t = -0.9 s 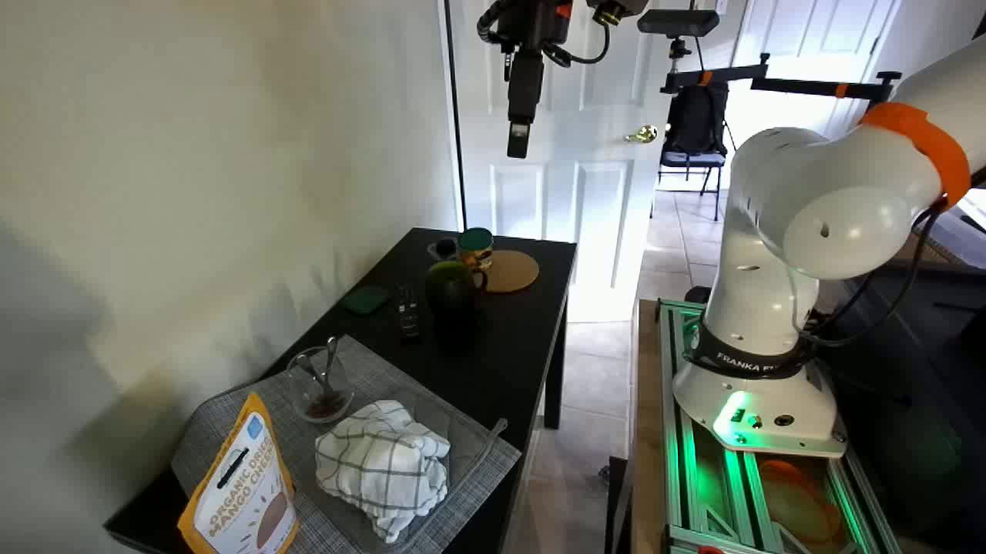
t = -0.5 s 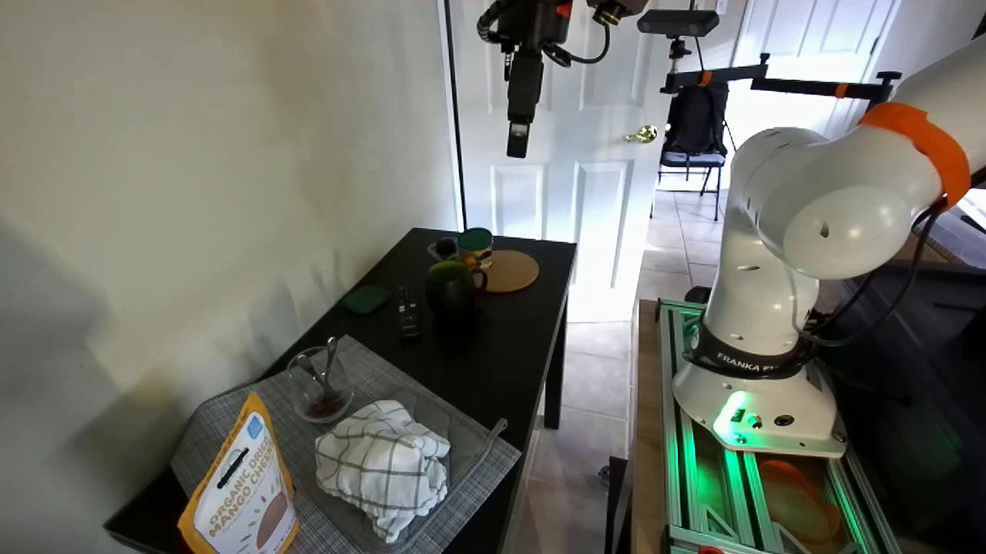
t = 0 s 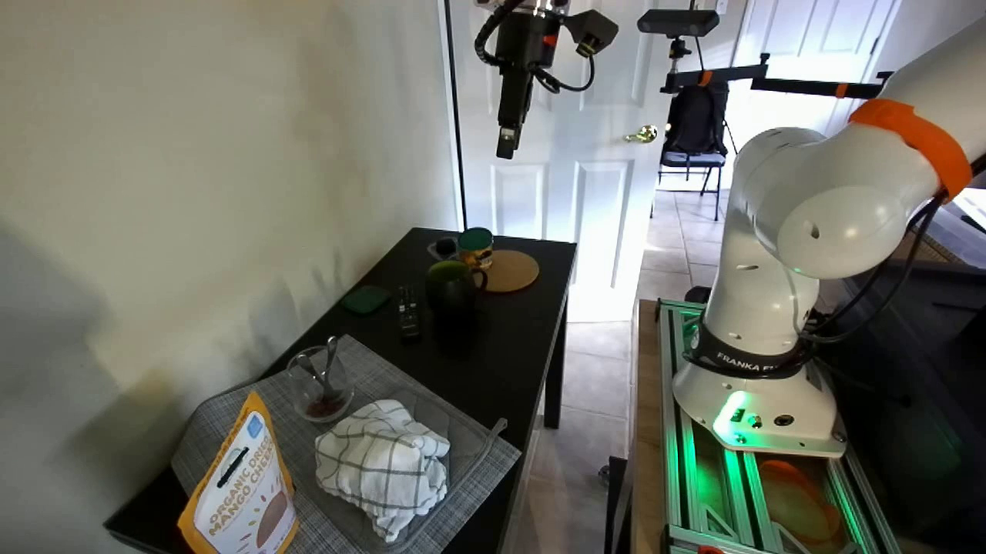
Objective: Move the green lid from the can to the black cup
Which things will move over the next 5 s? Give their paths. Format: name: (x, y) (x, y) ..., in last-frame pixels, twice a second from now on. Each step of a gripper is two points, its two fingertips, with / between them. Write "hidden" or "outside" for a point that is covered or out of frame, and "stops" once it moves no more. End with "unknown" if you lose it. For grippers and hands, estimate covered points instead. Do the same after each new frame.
round green lid: (476, 239) (476, 239) (476, 239) (476, 239) (476, 239) (476, 239) (476, 239) (476, 239) (475, 239) (469, 238) (459, 220)
gripper: (510, 150)/(504, 160) (508, 194)/(503, 195) (504, 197)/(496, 198) (502, 201)/(487, 206) (504, 208)/(490, 217) (503, 211)/(487, 222) (498, 214)/(481, 229) (497, 216)/(483, 229) (486, 227)/(477, 234) (477, 233)/(477, 233) (473, 225)/(473, 225)

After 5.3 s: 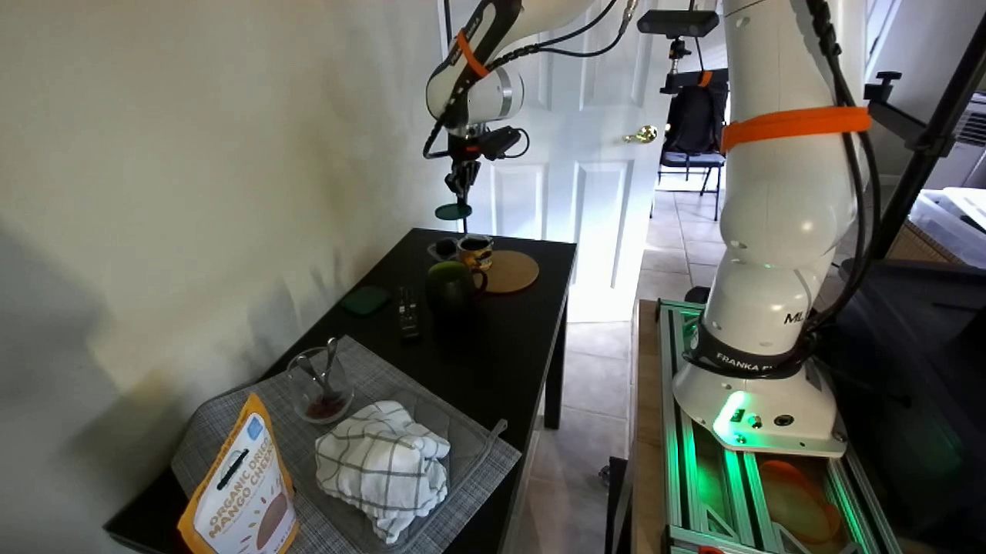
round green lid: (453, 211) (439, 224) (460, 244) (466, 249) (454, 260) stops
gripper: (463, 205)/(462, 206) (441, 222)/(441, 223) (460, 233)/(460, 233) (466, 237)/(466, 237) (460, 247)/(459, 247) (459, 251)/(459, 251) (459, 254)/(459, 255) (460, 261)/(459, 261) (463, 257)/(463, 257) (465, 254)/(463, 256) (468, 243)/(455, 261)

